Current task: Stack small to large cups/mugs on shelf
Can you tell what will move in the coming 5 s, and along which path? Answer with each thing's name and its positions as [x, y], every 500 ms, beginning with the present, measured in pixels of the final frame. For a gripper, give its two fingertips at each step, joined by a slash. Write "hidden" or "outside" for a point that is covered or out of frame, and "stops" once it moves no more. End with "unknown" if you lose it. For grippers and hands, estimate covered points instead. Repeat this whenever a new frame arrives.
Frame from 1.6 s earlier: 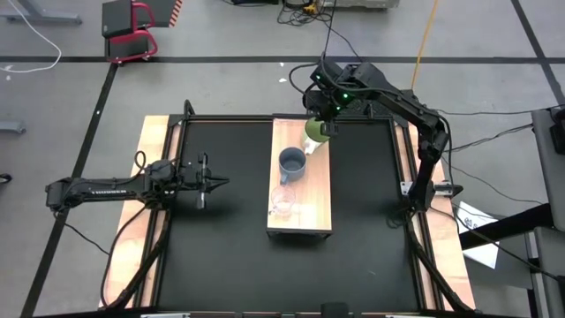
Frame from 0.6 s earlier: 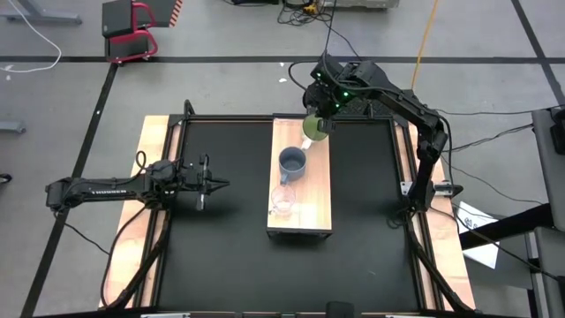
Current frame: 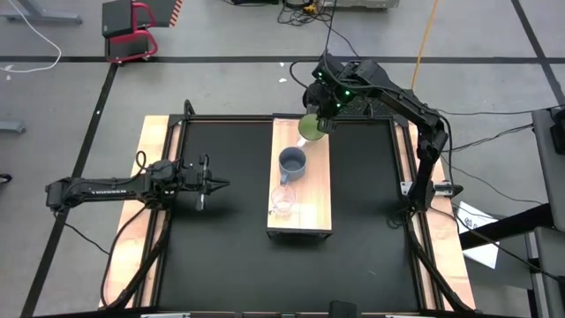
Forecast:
right gripper: [313, 115]/[317, 120] [311, 114]/[316, 120] [309, 114]/[315, 120] [307, 112]/[314, 118] [313, 125]/[316, 129] [327, 145]/[329, 147] [345, 162]/[345, 164] [359, 176]/[359, 178] [362, 177]/[362, 178] [355, 180]/[355, 182] [352, 185]/[352, 186]

